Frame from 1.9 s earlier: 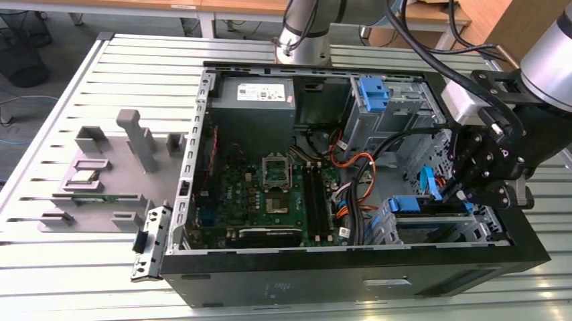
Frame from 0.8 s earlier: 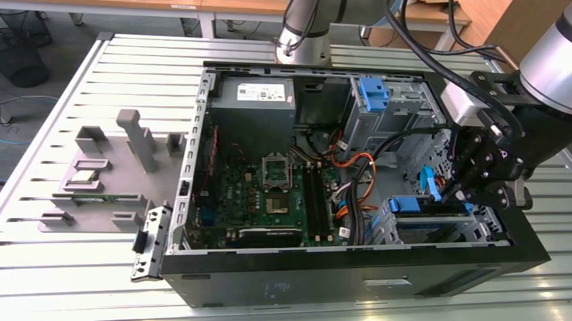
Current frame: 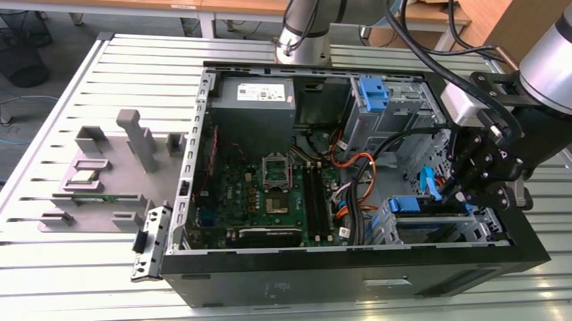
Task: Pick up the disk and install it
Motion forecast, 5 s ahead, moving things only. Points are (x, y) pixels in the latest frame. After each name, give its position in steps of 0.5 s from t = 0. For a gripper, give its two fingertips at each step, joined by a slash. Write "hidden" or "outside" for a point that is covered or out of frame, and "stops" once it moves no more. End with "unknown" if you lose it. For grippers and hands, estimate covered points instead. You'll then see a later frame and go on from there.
gripper: (449, 194)/(452, 200) (448, 190)/(454, 204) (449, 189)/(455, 203) (449, 188)/(455, 203) (451, 188)/(457, 202) (454, 188)/(460, 202) stops

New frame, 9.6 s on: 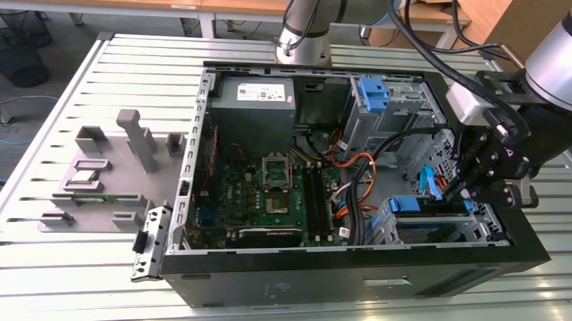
gripper: (455, 193)/(457, 197) (453, 194)/(455, 198) (452, 195)/(454, 199) (451, 195)/(453, 200) (451, 196)/(453, 200) (450, 194)/(453, 202) (451, 192)/(455, 202) (455, 188)/(459, 197) (461, 181)/(465, 191) (463, 179)/(467, 188) (457, 179)/(461, 189)

